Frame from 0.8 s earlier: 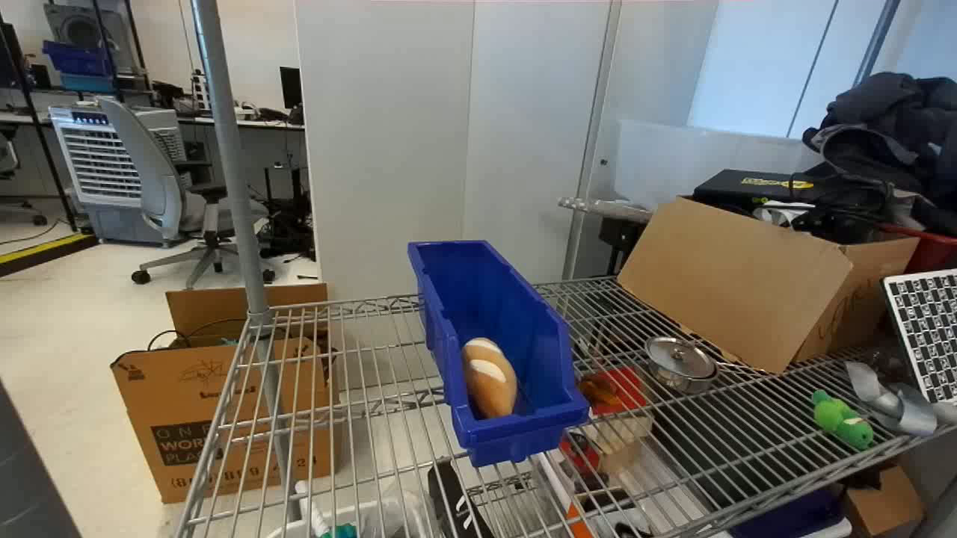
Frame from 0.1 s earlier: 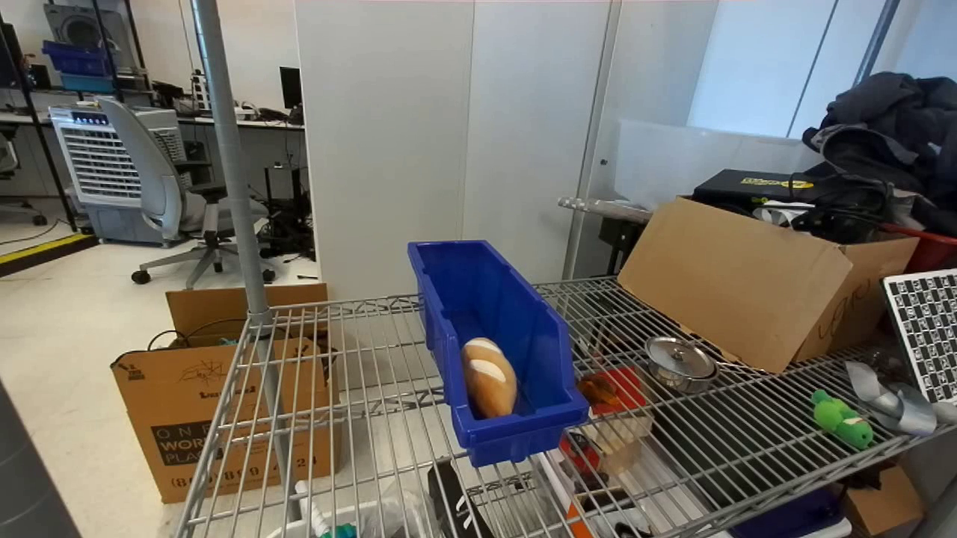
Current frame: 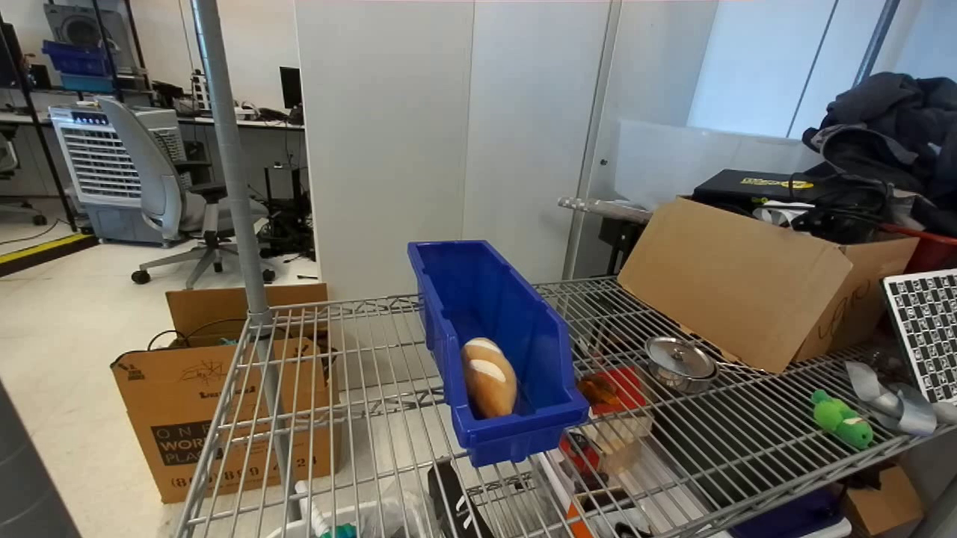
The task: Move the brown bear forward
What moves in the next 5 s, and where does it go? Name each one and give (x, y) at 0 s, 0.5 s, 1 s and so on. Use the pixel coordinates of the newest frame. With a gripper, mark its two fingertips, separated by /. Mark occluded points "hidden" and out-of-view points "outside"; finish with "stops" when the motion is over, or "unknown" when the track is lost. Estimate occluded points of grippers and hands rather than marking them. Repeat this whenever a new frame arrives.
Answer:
brown toy bear: (600, 392) (600, 392) (600, 392) (600, 392) (600, 392) (603, 392) (607, 380) (631, 376) (732, 438) (773, 452) (756, 452)
gripper: outside (860, 158)/(805, 132) (712, 319)/(648, 316) (665, 358)/(606, 369) (643, 361)/(587, 373) (630, 391)/(589, 401) (604, 399)/(591, 402) (634, 363)/(624, 367) (762, 431)/(752, 437) (800, 449)/(790, 453) (767, 455)/(757, 459)

